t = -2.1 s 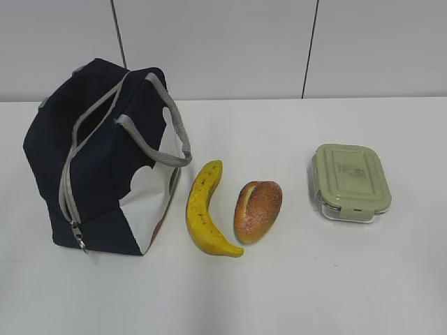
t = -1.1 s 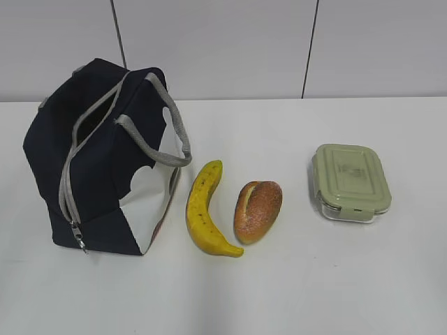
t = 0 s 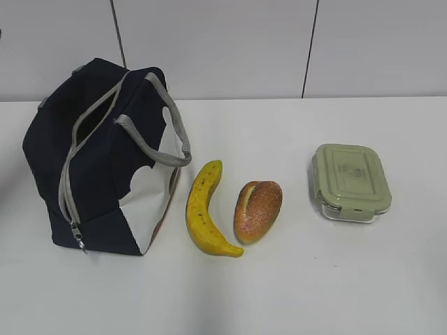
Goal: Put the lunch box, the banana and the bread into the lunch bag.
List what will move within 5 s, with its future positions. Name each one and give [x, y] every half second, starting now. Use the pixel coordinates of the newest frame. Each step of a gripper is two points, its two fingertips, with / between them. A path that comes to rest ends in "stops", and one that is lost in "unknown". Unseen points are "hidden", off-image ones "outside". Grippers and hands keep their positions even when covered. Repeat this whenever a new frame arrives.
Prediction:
navy and white lunch bag: [103, 158] [103, 158] [103, 158] [107, 157] [112, 155] stops
robot's left gripper: outside [27, 72]/[57, 68] [60, 89]/[81, 86] [79, 94]/[79, 94] [90, 89]/[90, 89] stops
robot's right gripper: outside outside outside outside outside outside outside outside [417, 132]/outside [366, 161]/[394, 164] [390, 163]/[412, 170]

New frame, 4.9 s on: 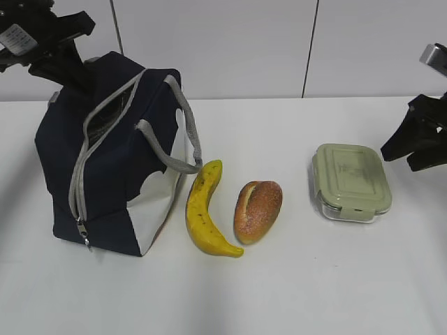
navy and white lunch bag: [112, 155] [112, 155] [112, 155] [112, 155] [112, 155] [113, 155] [120, 154] [125, 153] [128, 152] stops
green-lidded lunch box: [351, 183] [351, 183] [351, 183] [347, 181] [347, 181] [355, 141] [312, 82] [239, 60] [210, 81] [182, 102] [154, 121]
robot's left gripper: [91, 89]/[91, 89] [91, 89]/[91, 89] [90, 89]/[90, 89] [90, 89]/[90, 89] [90, 89]/[90, 89] [90, 89]/[90, 89] [103, 82]/[103, 82] [107, 79]/[107, 79] stops
robot's right gripper: [382, 158]/[405, 164] [382, 177]/[400, 188] [364, 177]/[382, 191] [359, 175]/[370, 186] [359, 175]/[369, 185] [365, 149]/[377, 161] [339, 63]/[351, 82] [235, 41]/[251, 65] [187, 69]/[205, 91] [193, 86]/[216, 99] [150, 111]/[176, 118]

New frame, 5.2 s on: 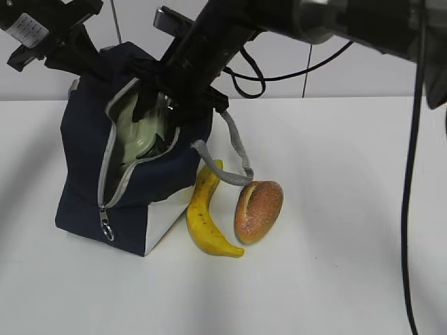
navy and white lunch bag: [130, 152] [128, 154] [128, 154] [126, 154] [122, 155] [118, 156] stops
green-lidded lunch box: [146, 127] [137, 143] [135, 152] [131, 159] hidden hidden hidden hidden hidden hidden hidden
robot's left gripper: [109, 78]/[109, 78] [110, 81]/[110, 81] [110, 81]/[110, 81] [105, 84]/[105, 84] [97, 89]/[97, 89] stops
robot's right gripper: [139, 116]/[165, 123] [129, 139]/[155, 145] [148, 117]/[183, 118] [177, 31]/[214, 27] [222, 92]/[258, 82] [225, 172]/[261, 162] [192, 194]/[227, 186] [184, 196]/[219, 191] [183, 213]/[213, 208] [177, 217]/[206, 210] [184, 228]/[208, 220]

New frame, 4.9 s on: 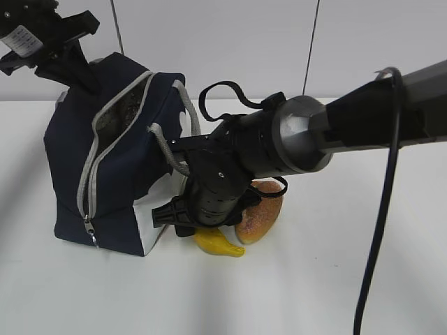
yellow banana: [208, 210] [217, 206] [227, 192] [255, 164] [227, 128] [198, 93] [168, 69] [128, 110] [114, 146] [117, 165] [117, 176]
robot's left gripper: [97, 90]/[97, 90] [97, 90]/[97, 90] [97, 90]/[97, 90] [97, 90]/[97, 90] [98, 89]/[98, 89] [100, 88]/[100, 88] [101, 87]/[101, 87] [106, 84]/[106, 84] stops
robot's right gripper: [182, 229]/[209, 220] [194, 219]/[215, 211] [200, 205]/[222, 199] [244, 176]/[266, 166] [259, 110]/[284, 99] [235, 53]/[263, 45] [130, 64]/[163, 65] [71, 105]/[105, 111] [108, 109]/[139, 113] [115, 113]/[159, 115] [208, 129]/[246, 112]

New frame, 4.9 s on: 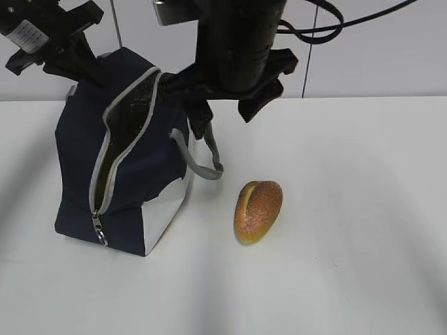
brown bread roll: [258, 211] [258, 211] [258, 211] [258, 211] [256, 206] [254, 199] [260, 143] [202, 74] [150, 89] [138, 109] [139, 130]
robot's right gripper: [197, 130]/[236, 115] [236, 149]/[273, 132] [253, 181]/[293, 182] [244, 191]/[280, 198] [241, 203]/[272, 211] [247, 203]/[266, 207] [260, 143]/[280, 144] [199, 59]/[220, 66] [138, 83]/[159, 95] [127, 79]/[165, 99] [128, 81]/[166, 101]

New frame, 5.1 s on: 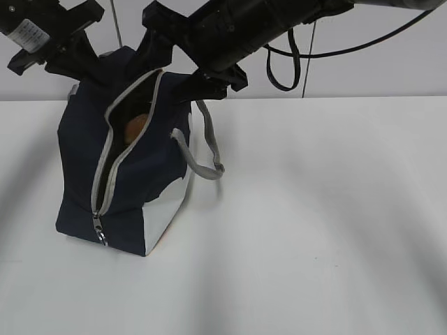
navy and white lunch bag: [125, 154] [125, 153] [125, 153] [124, 153] [142, 136] [170, 117] [205, 104] [215, 107] [220, 118] [225, 128] [226, 128]
brown bread roll: [139, 135] [136, 139] [133, 144] [131, 148] [146, 135] [174, 118] [212, 104] [224, 107] [228, 115] [232, 124] [228, 123]
robot's left gripper: [108, 83]/[108, 83] [108, 83]/[108, 83] [108, 83]/[108, 83] [108, 83]/[108, 83] [112, 80]/[112, 80] [158, 52]/[158, 52] [192, 34]/[192, 34] [204, 55]/[204, 55] [205, 71]/[205, 71] [202, 87]/[205, 84] [173, 80]/[187, 61]
robot's right gripper: [132, 79]/[171, 98] [171, 101]/[209, 112] [157, 110]/[193, 126] [172, 118]/[173, 118] [168, 116]/[169, 116] [185, 74]/[186, 74] [243, 54]/[244, 54] [246, 68]/[246, 68] [257, 82]/[258, 82] [258, 86]/[264, 85] [253, 68]/[277, 67]

